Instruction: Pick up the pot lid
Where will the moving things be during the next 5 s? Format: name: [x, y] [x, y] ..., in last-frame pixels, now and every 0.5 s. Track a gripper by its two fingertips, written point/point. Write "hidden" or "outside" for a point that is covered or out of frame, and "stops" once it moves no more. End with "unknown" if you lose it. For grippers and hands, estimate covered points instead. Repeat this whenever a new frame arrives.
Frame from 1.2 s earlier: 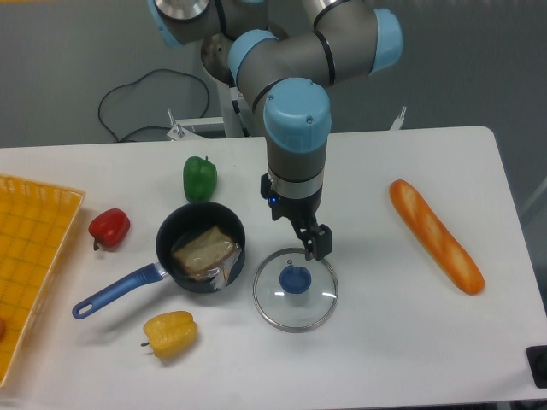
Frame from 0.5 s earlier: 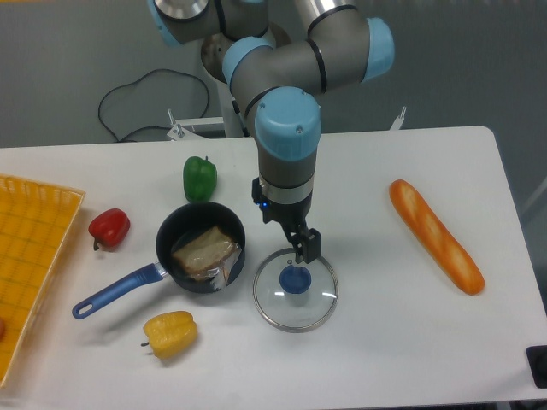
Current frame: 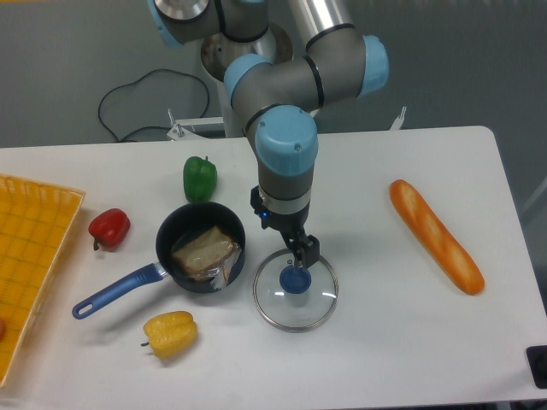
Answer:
gripper: [299, 262]/[269, 227] [320, 272]/[288, 238] [336, 278]/[304, 244] [340, 285]/[305, 255] [342, 279]/[298, 262] [322, 291]/[278, 278] [322, 293]/[278, 279] [319, 293]/[276, 280] [318, 293]/[276, 279] [313, 291]/[278, 278] [307, 291]/[286, 283]

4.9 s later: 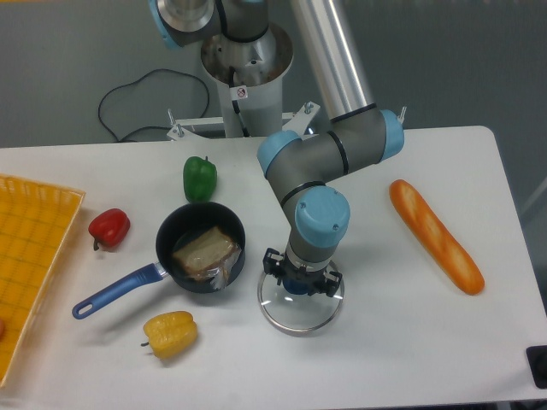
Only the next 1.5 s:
glass pot lid with blue knob: [301, 291] [305, 291] [313, 290] [304, 283]
gripper: [306, 291]/[285, 283] [309, 293]/[290, 286] [315, 291]/[296, 282] [314, 282]/[293, 271]

